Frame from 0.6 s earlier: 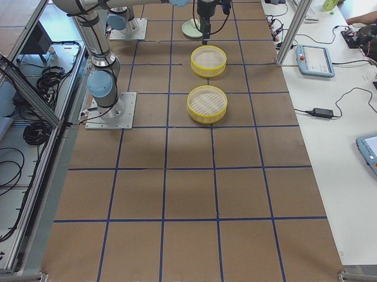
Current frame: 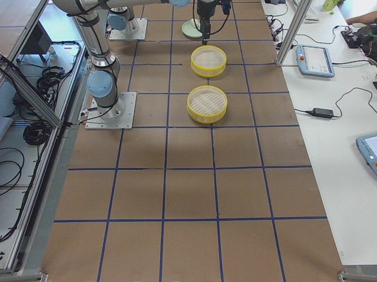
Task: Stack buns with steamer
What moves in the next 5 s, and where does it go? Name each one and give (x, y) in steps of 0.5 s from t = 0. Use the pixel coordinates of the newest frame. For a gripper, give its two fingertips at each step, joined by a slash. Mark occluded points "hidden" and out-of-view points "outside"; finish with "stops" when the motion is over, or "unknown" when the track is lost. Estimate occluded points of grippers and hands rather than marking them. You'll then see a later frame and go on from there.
yellow steamer tray: (207, 104) (207, 104) (207, 104) (207, 104) (207, 104) (207, 104) (207, 104) (208, 104) (212, 96) (216, 88) (217, 75)
white bun: (194, 25) (194, 25) (194, 25) (194, 25) (195, 23) (199, 27) (204, 37) (210, 46) hidden hidden hidden
left gripper: outside outside outside (190, 22)/(196, 21) (193, 22)/(196, 20) (197, 27)/(199, 24) (202, 37)/(204, 34) (207, 46)/(208, 42) (204, 37)/(206, 34) (201, 29)/(204, 26) (201, 25)/(203, 22)
right gripper: (204, 44)/(206, 41) (209, 64)/(210, 60) (213, 83)/(215, 79) (218, 103)/(220, 99) (216, 111)/(219, 107) (214, 116)/(216, 112) (212, 118)/(214, 115) (210, 120)/(211, 117) (212, 111)/(214, 108) (215, 103)/(216, 100) (214, 89)/(215, 86)

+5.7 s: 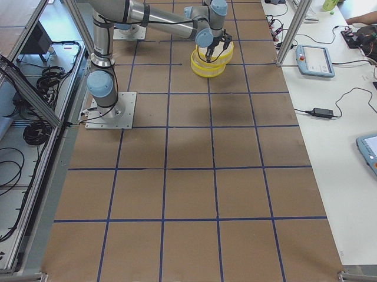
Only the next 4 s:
left gripper: (202, 26)/(204, 23) (203, 29)/(205, 26) (205, 32)/(206, 29) (205, 35)/(207, 32) (205, 38)/(206, 35) (204, 41)/(206, 38) (202, 30)/(204, 27) outside outside
right gripper: (208, 62)/(209, 59) (207, 62)/(208, 60) (206, 63)/(207, 61) (206, 65)/(208, 62) (209, 67)/(210, 64) (211, 69)/(213, 65) (211, 66)/(213, 62) (208, 57)/(209, 53) (205, 47)/(206, 43)

